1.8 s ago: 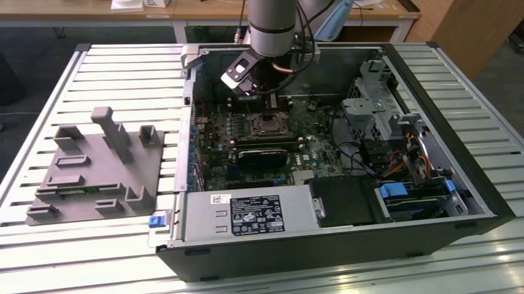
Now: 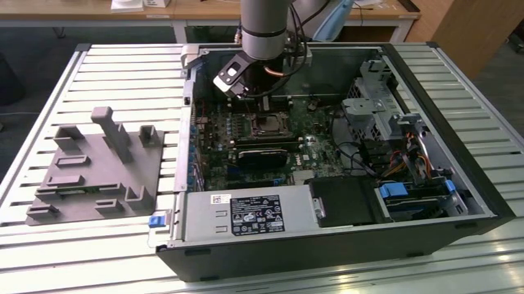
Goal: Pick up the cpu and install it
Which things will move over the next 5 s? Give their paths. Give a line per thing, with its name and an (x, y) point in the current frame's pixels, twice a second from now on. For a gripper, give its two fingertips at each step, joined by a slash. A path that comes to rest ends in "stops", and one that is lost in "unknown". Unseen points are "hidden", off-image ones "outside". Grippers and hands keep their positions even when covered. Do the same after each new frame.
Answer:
gripper: (261, 125)/(261, 125) (261, 126)/(261, 126) (261, 126)/(261, 126) (261, 125)/(261, 125) (264, 124)/(264, 124) (268, 124)/(268, 124) (271, 124)/(271, 124) stops

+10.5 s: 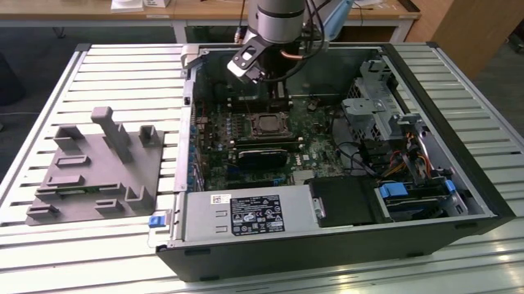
gripper: (273, 115)/(273, 115) (274, 111)/(274, 111) (274, 107)/(274, 107) (275, 103)/(275, 102) stops

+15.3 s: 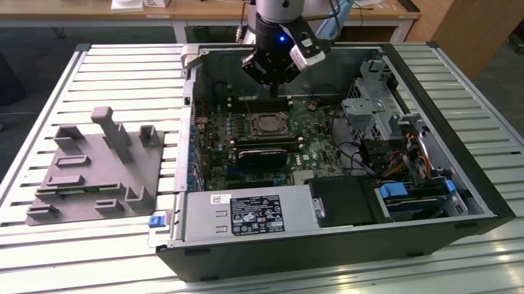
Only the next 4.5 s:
gripper: (272, 100)/(271, 100) (265, 101)/(265, 101) (259, 104)/(259, 104) (252, 105)/(252, 105) (247, 106)/(247, 106) (243, 106)/(243, 106) (240, 106)/(240, 106) (239, 105)/(239, 105) stops

